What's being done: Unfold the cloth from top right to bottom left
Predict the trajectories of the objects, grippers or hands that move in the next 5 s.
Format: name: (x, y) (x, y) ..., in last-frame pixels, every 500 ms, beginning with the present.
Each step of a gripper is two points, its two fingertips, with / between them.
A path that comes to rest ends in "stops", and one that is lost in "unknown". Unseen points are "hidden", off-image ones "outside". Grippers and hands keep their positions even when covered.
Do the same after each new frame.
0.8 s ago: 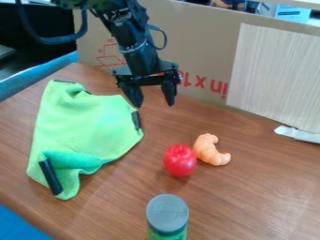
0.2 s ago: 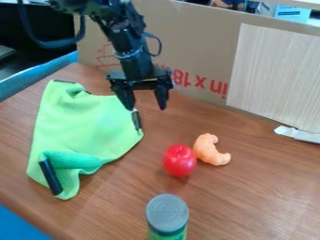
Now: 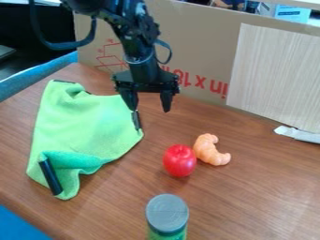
green cloth: (78, 134) (78, 134) (79, 134) (79, 134) (79, 134) (80, 135) (81, 135) (82, 136) (81, 135) (78, 134) (71, 131)
black robot gripper: (134, 111)/(166, 112) (134, 114)/(166, 116) (133, 118)/(164, 121) (129, 121)/(157, 125) (125, 124)/(150, 128) (125, 117)/(143, 119) (126, 109)/(136, 110) (120, 97)/(125, 96) (108, 83)/(114, 81) (95, 73)/(101, 71) (64, 73)/(69, 71)

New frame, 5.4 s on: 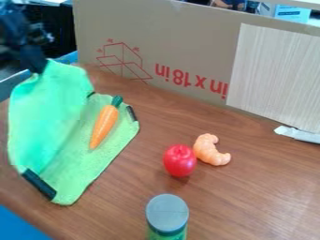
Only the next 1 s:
green cloth: (66, 129) (56, 126) (51, 123)
orange toy carrot: (106, 122) (103, 121) (98, 120)
black robot gripper: (38, 74)/(43, 71) (5, 80)/(10, 75) outside

